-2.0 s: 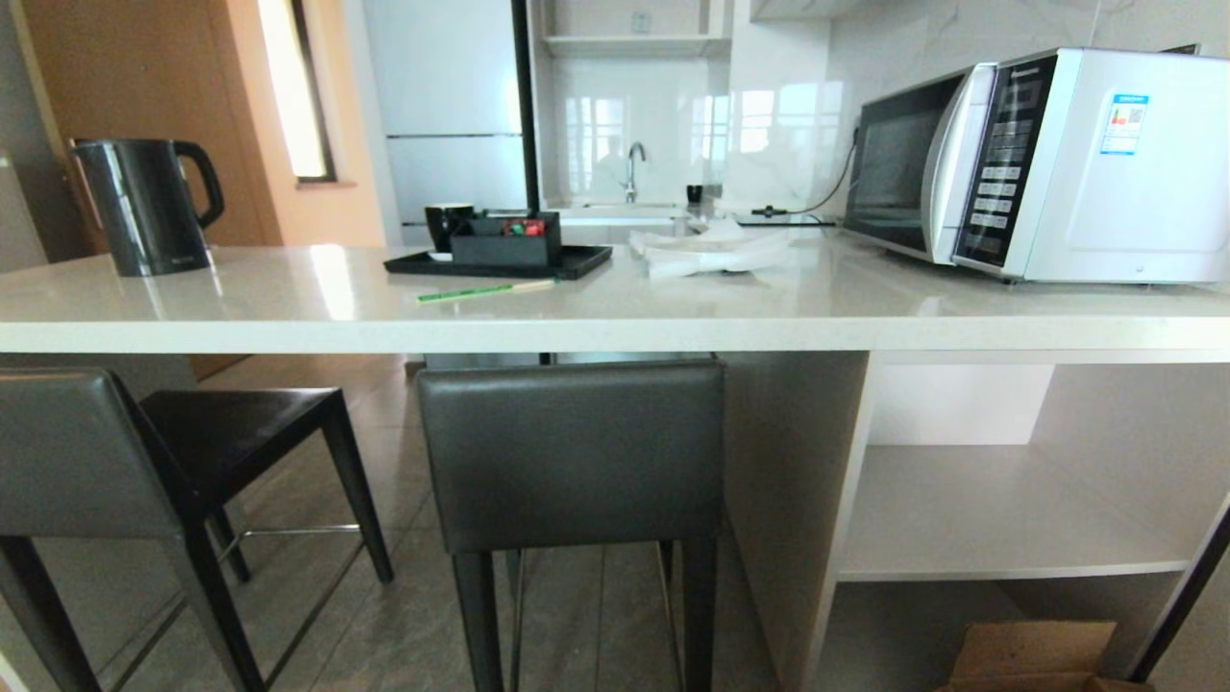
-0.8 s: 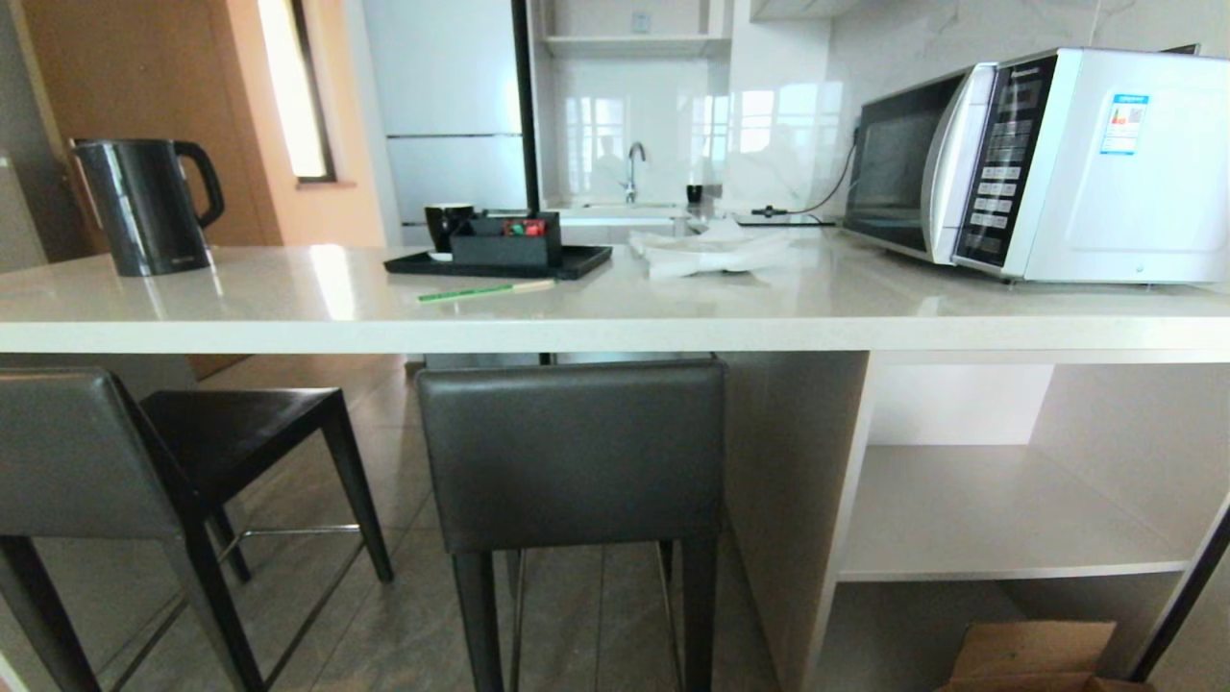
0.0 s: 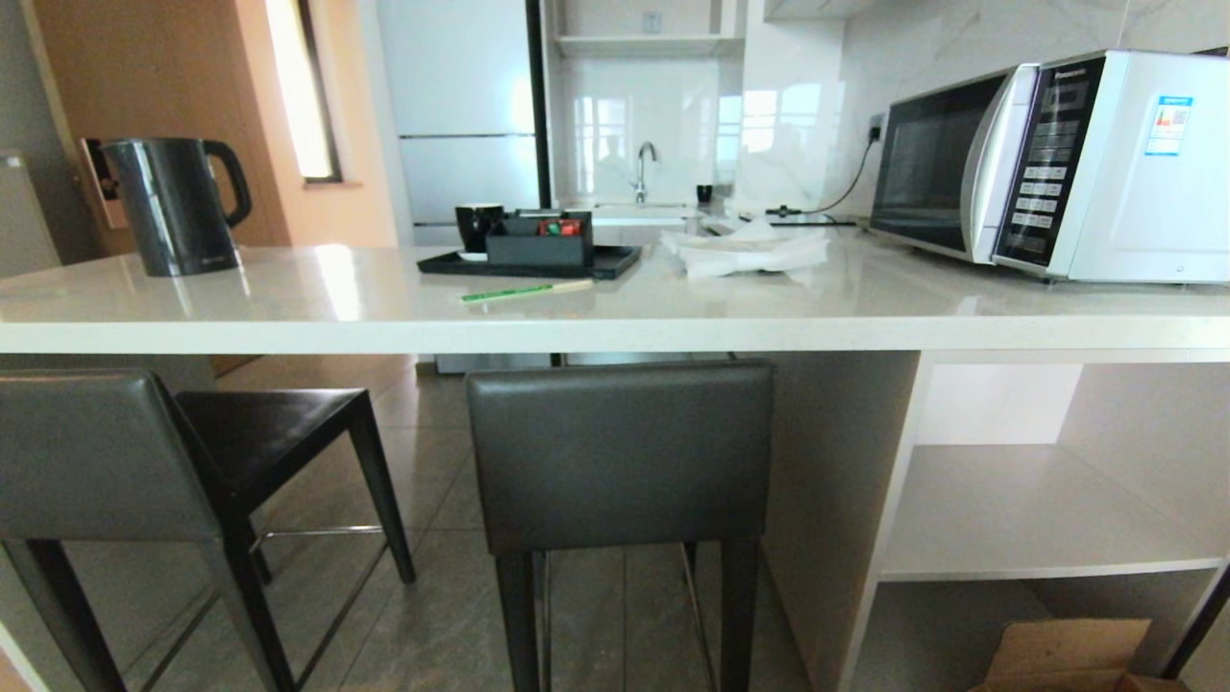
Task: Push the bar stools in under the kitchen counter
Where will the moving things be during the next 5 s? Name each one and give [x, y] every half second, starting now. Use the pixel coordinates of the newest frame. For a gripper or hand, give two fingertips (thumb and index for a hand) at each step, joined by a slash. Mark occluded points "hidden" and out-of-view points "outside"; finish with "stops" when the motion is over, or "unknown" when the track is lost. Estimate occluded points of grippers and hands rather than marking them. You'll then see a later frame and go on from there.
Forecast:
dark grey leather bar stool: [623, 525] [623, 525] [623, 525] [625, 544] [627, 557] stops
robot's left gripper: outside outside outside outside outside outside [71, 562]/[75, 562] [242, 530]/[245, 530] [312, 505]/[315, 505] [339, 505]/[342, 506] [333, 510]/[378, 514]
robot's right gripper: outside outside outside outside outside outside [1170, 633]/[1172, 630] [1003, 596]/[1004, 594] [893, 497]/[895, 497] [847, 485]/[849, 484] [851, 468]/[853, 468]

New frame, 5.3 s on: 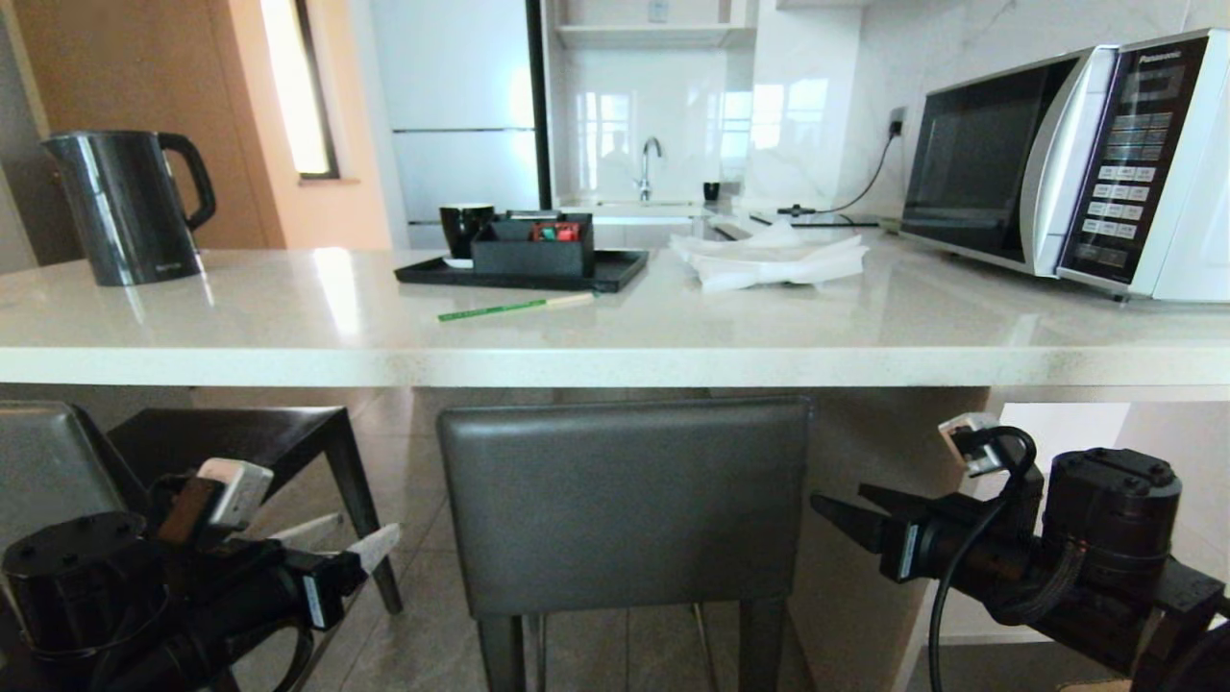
dark grey leather bar stool: [627, 557] [627, 557] [627, 557] [627, 557] [625, 558] [610, 565] [599, 572] [603, 578] stops
robot's left gripper: [340, 510]/[398, 518] [368, 508]/[426, 536] [390, 478]/[440, 511] [414, 475]/[459, 510] [442, 458]/[483, 495] [463, 471]/[501, 517] [455, 475]/[492, 522] [453, 486]/[495, 539] [448, 486]/[490, 542] [451, 488]/[494, 545] [452, 494]/[494, 556]
robot's right gripper: [841, 483]/[843, 482] [841, 474]/[843, 474] [825, 463]/[826, 462] [793, 459]/[794, 458] [773, 453]/[774, 451] [744, 507]/[744, 506] [748, 498]/[748, 497] [746, 496]/[746, 494] [739, 509]/[739, 507] stops

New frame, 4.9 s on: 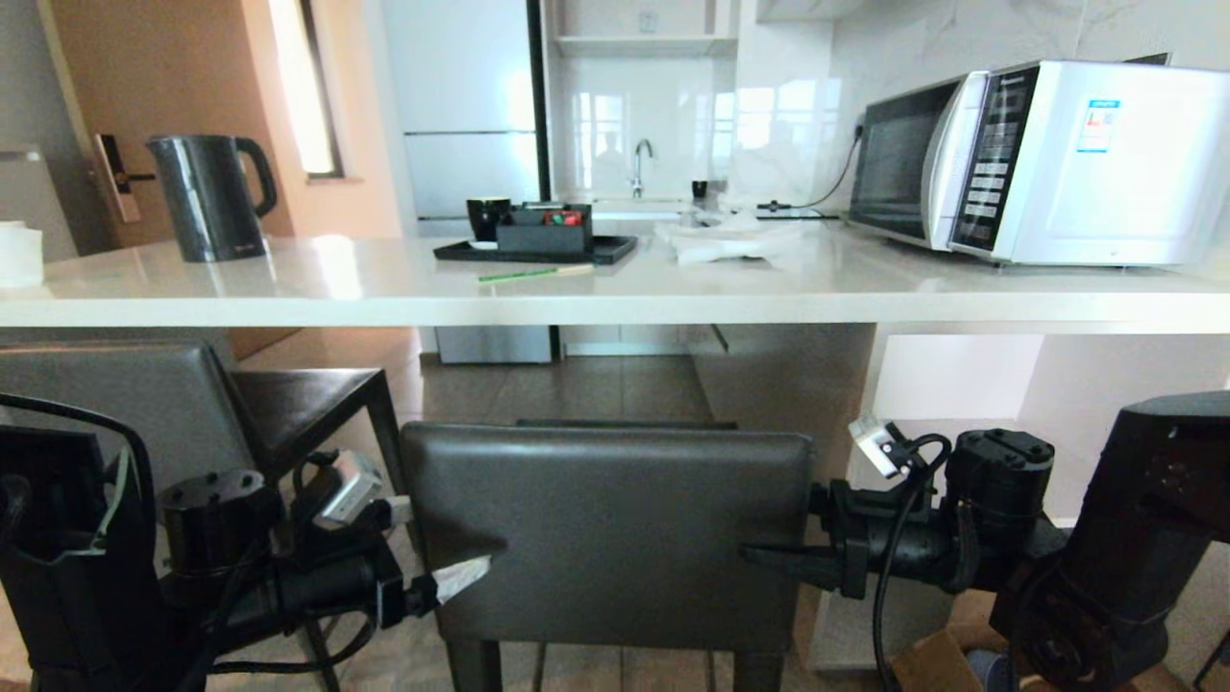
robot's left gripper: [452, 494]/[494, 556] [450, 493]/[493, 556] [446, 491]/[490, 552] [443, 489]/[491, 548] [432, 494]/[485, 549] [348, 515]/[397, 561] [242, 484]/[304, 509] [137, 443]/[210, 449] [13, 360]/[37, 363] outside outside
robot's right gripper: [742, 513]/[742, 511] [745, 514]/[745, 512] [746, 512]/[747, 510] [751, 498]/[752, 497] [762, 502]/[763, 500] [823, 494]/[824, 492] [949, 427]/[950, 426] [1123, 375]/[1125, 375] outside outside outside

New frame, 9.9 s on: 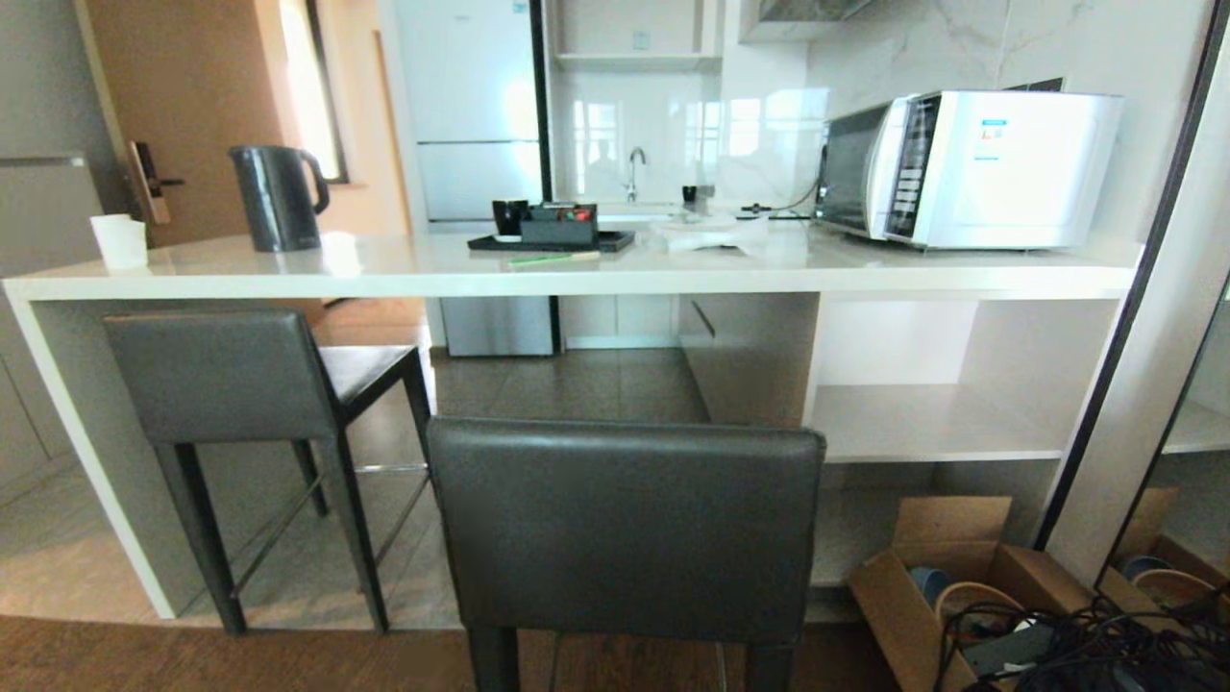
dark grey leather bar stool: [628, 569] [728, 569] [819, 569] [896, 567] [957, 566] [1003, 563] [1041, 560] [1074, 556] [1088, 554] [1096, 561] [1119, 585]

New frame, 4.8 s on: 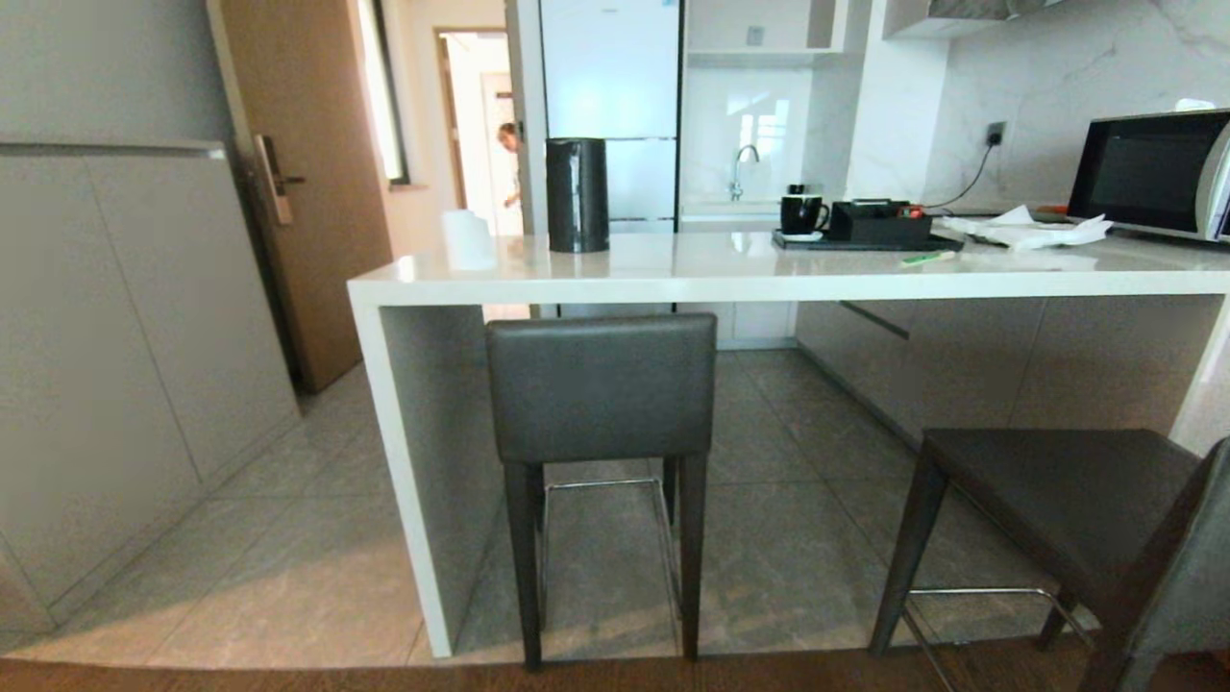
dark grey leather bar stool: [1111, 575] [1133, 600] [1156, 626] [1174, 644] stops
hand on the left: [507, 202]/[504, 208] outside outside outside outside [469, 217]/[465, 223] [455, 222]/[453, 228] [425, 229]/[423, 235] [389, 232]/[385, 240] [330, 256]/[325, 266] [245, 235]/[240, 251]
hand on the right: outside outside outside outside outside outside outside [476, 204]/[470, 212] [446, 192]/[440, 201] [396, 182]/[394, 198] [285, 194]/[279, 221]

